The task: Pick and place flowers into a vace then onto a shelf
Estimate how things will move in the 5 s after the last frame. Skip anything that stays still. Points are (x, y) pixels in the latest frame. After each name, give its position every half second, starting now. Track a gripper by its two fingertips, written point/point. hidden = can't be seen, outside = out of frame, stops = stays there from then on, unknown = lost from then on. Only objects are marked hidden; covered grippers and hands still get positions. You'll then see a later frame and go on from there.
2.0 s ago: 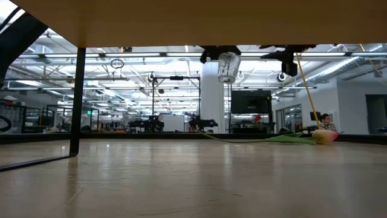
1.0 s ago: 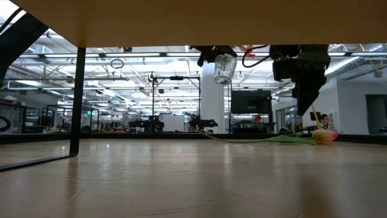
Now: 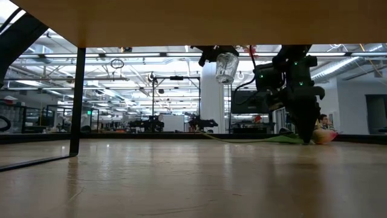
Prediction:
pink tulip with green stem: (283, 137) (285, 135) (292, 107) (287, 59) hidden hidden hidden hidden hidden hidden hidden
pink blossom sprig: (242, 40) (243, 41) (244, 44) (246, 45) (253, 42) (257, 37) stops
left gripper: (238, 54)/(223, 55) (238, 55)/(223, 56) (237, 58)/(222, 58) (238, 58)/(223, 58) (242, 57)/(227, 57) (247, 55)/(233, 54) (248, 55)/(233, 54) (247, 56)/(233, 55) (248, 55)/(234, 54) (246, 56)/(232, 55) (245, 58)/(231, 56)
right gripper: (304, 142)/(307, 144) (307, 129)/(309, 130) (305, 87)/(308, 87) (299, 38)/(301, 38) outside outside outside outside outside outside outside

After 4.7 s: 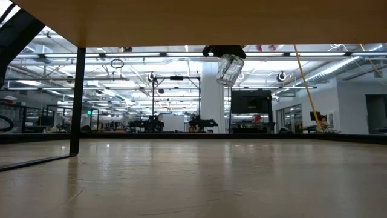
pink tulip with green stem: hidden hidden hidden hidden hidden hidden (261, 25) (260, 31) (259, 30) (259, 31) (261, 33)
clear glass vase: (232, 65) (231, 65) (231, 65) (231, 65) (231, 65) (230, 66) (228, 66) (224, 68) stops
pink blossom sprig: (255, 37) (255, 38) (256, 38) (256, 38) (256, 38) (256, 38) (258, 38) (266, 40) (265, 40) (266, 39) (269, 42)
left gripper: (246, 57)/(232, 56) (245, 58)/(231, 56) (246, 58)/(232, 56) (246, 58)/(232, 56) (246, 58)/(232, 56) (245, 58)/(231, 57) (242, 60)/(229, 58) (238, 62)/(226, 59) (239, 61)/(227, 59) (239, 62)/(227, 59) (237, 65)/(226, 62)

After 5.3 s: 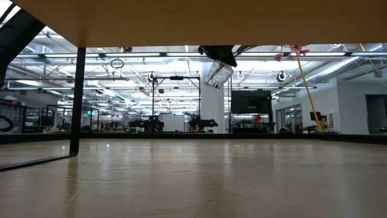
pink tulip with green stem: (261, 34) (256, 25) (251, 17) (252, 15) (253, 21) (248, 15) (244, 11) (241, 8) hidden hidden hidden
clear glass vase: (222, 70) (223, 64) (223, 58) (227, 56) (223, 60) (226, 56) (228, 54) (229, 51) hidden hidden hidden
pink blossom sprig: (270, 44) (266, 35) (262, 27) (262, 25) (271, 42) hidden hidden hidden hidden hidden hidden
left gripper: (236, 66)/(225, 62) (237, 58)/(225, 56) (238, 51)/(226, 49) (241, 47)/(229, 45) (237, 53)/(225, 51) (238, 47)/(225, 46) (238, 43)/(225, 42) (239, 39)/(225, 39) outside outside outside

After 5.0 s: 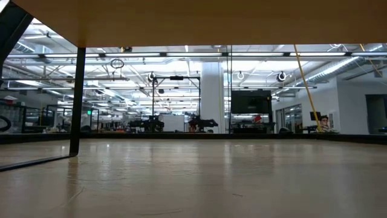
right gripper: outside outside outside (289, 72)/(290, 71) (290, 71)/(291, 70) (293, 65)/(294, 64) (300, 40)/(301, 39) (304, 26)/(305, 24) stops

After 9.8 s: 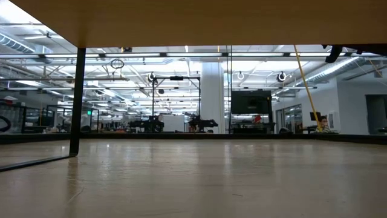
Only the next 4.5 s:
left gripper: outside outside outside (111, 62)/(110, 65) (108, 73)/(110, 80) stops
right gripper: (303, 31)/(304, 30) (303, 31)/(304, 30) (301, 29)/(302, 24) (300, 28)/(300, 19) stops

